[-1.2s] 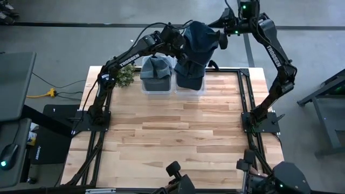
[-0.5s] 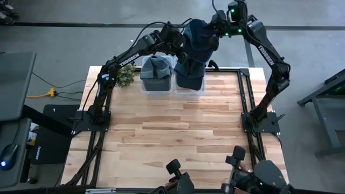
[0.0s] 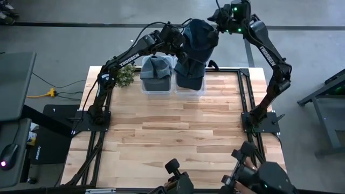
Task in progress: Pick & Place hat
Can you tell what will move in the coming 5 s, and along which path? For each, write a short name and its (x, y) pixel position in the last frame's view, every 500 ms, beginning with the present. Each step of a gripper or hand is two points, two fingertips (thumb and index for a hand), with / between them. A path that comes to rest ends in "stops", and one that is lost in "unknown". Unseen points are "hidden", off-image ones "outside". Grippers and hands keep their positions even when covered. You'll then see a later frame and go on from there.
dark blue cap: (195, 54) (194, 54) (194, 58) (193, 62) (192, 66) (191, 68) (189, 71) stops
hand on the right: (241, 168)/(248, 159) (229, 171)/(236, 161) outside outside outside outside outside outside outside outside outside
robot's left gripper: (185, 51)/(185, 51) (185, 51)/(185, 51) (185, 52)/(186, 53) (177, 56)/(179, 59) (160, 41)/(163, 46) (157, 44)/(160, 49) (154, 41)/(157, 46) (151, 39)/(154, 44) (151, 37)/(154, 42) (153, 38)/(155, 43) (154, 42)/(156, 46)
robot's right gripper: (202, 28)/(206, 20) (197, 37)/(200, 31) (197, 36)/(197, 35) (197, 40)/(197, 40) (194, 52)/(194, 52) (190, 60)/(190, 60) (187, 65)/(187, 65) (185, 69)/(185, 69) (187, 69)/(187, 69) (189, 66)/(190, 65) (192, 63)/(196, 57)

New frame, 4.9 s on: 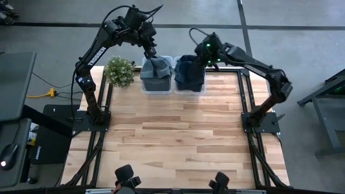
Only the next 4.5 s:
robot's left gripper: (154, 41)/(156, 45) (154, 49)/(155, 54) (156, 67)/(157, 71) (149, 95)/(150, 98) (138, 97)/(139, 100) (134, 97)/(135, 99) (134, 97)/(135, 100) (135, 100)/(136, 103) stops
robot's right gripper: (190, 64)/(194, 58) (204, 61)/(207, 55) (215, 79)/(215, 79) (223, 93)/(223, 93) (226, 99)/(226, 99) (225, 95)/(225, 95) (221, 92)/(221, 92) (219, 96)/(219, 96) stops

